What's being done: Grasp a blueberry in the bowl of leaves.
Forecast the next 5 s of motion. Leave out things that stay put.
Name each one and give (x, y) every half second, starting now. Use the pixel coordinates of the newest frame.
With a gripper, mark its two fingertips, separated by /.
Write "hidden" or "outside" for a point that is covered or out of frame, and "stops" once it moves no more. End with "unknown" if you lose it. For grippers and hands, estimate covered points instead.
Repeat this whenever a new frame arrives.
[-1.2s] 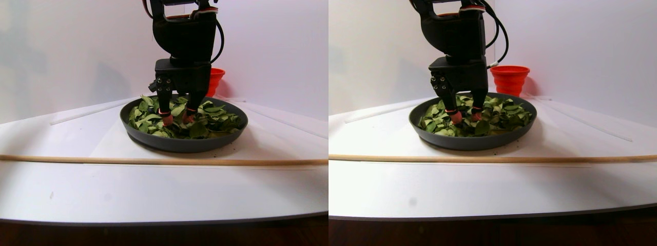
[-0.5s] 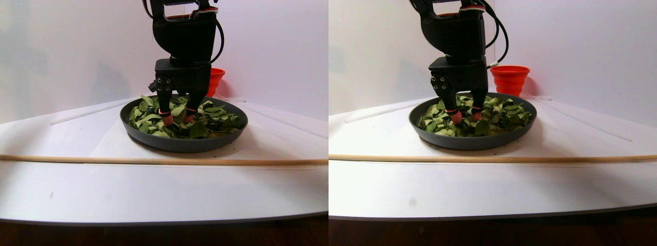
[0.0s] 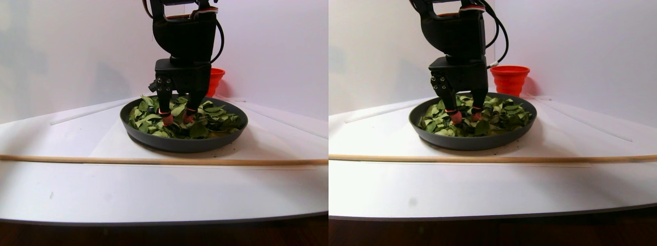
gripper: (170, 125)/(187, 123) (170, 121)/(188, 119) (164, 117)/(183, 117) (161, 116)/(180, 116) (159, 115)/(178, 116) (159, 122)/(178, 123) (159, 124)/(178, 126) stops

